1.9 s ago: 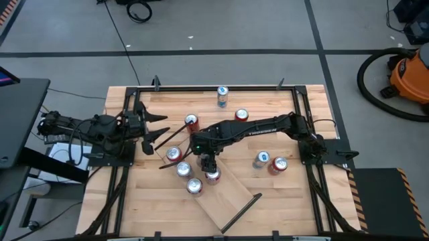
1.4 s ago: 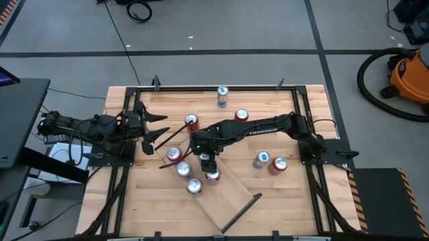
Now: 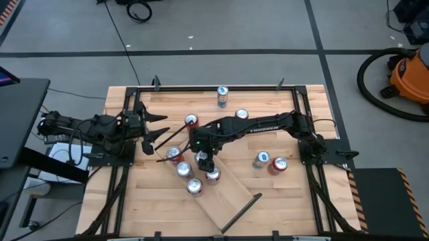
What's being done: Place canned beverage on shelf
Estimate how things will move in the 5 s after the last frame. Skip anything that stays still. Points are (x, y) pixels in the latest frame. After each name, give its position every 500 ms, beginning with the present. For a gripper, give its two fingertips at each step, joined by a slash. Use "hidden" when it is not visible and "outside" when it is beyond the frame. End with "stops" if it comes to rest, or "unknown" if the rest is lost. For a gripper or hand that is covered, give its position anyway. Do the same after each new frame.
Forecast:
robot's right gripper: (200, 166)/(203, 151) (200, 166)/(203, 150) (202, 156)/(206, 139) (212, 148)/(217, 132) (218, 148)/(222, 132) (226, 124)/(232, 108) (231, 117)/(238, 102) (234, 117)/(242, 103) (237, 124)/(246, 111) (240, 123)/(246, 112) (237, 134)/(244, 123)

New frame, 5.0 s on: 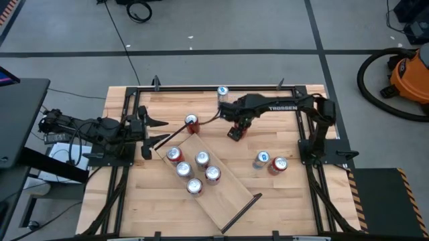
red soda can: (241, 127) hidden hidden hidden hidden (213, 202) hidden hidden hidden hidden (223, 197)
robot's right gripper: (237, 134)/(244, 123) (234, 160)/(244, 148) (234, 181)/(244, 169) (224, 194)/(234, 184) (214, 206)/(224, 194) (219, 203)/(230, 190) (220, 205)/(230, 190) (219, 205)/(229, 191) (216, 206)/(228, 191) (215, 200)/(228, 185) (226, 189)/(236, 172)

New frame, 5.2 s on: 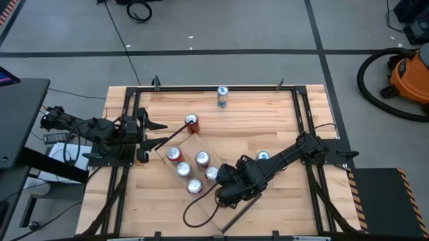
red soda can: (223, 197) (223, 199) (223, 199) (223, 199) (223, 199) (223, 199) (223, 199) (220, 199) (216, 199) (213, 199) (212, 199)
robot's right gripper: (228, 190)/(237, 171) (230, 190)/(239, 172) (230, 188)/(237, 170) (230, 184)/(237, 166) (234, 185)/(238, 166) (244, 189)/(249, 172) (238, 194)/(244, 178) (233, 197)/(239, 181) (227, 198)/(234, 182) (223, 199)/(230, 184) (230, 204)/(238, 189)

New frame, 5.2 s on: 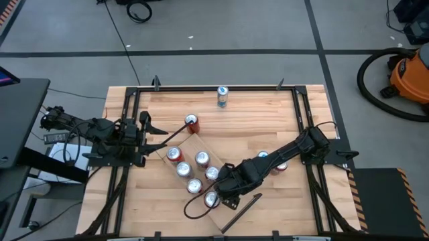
robot's right gripper: (231, 195)/(239, 180) (216, 176)/(224, 160) (209, 178)/(216, 160) (204, 178)/(210, 159) (206, 177)/(213, 159) (208, 180)/(216, 163) (210, 178)/(216, 164) (218, 186)/(223, 170) (224, 195)/(228, 178) (229, 203)/(231, 186) (228, 206)/(231, 186)

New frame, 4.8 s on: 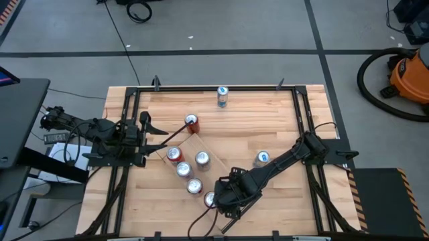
red soda can: (212, 199) (212, 199) (211, 199) (210, 199) hidden (210, 196) (209, 193) (210, 189) (211, 187) hidden hidden
robot's right gripper: (229, 206)/(232, 186) (226, 204)/(230, 184) (220, 197)/(224, 177) (208, 209)/(207, 187) (209, 210)/(207, 189) (211, 207)/(210, 188) (212, 200)/(212, 182) (213, 196)/(213, 179) (215, 195)/(215, 177) (216, 193)/(213, 176) (218, 187)/(216, 170)

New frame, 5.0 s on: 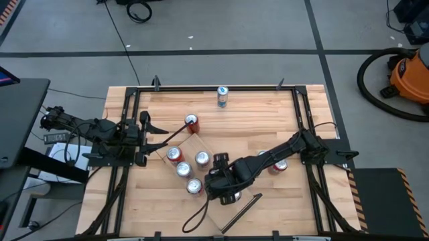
robot's right gripper: (218, 187)/(216, 170) (219, 187)/(218, 170) (218, 191)/(217, 174) (217, 201)/(215, 183) (215, 204)/(213, 186) (215, 208)/(213, 190) (215, 212)/(213, 193) (214, 213)/(212, 194) (220, 201)/(218, 182) (231, 203)/(228, 185) (232, 204)/(229, 186)

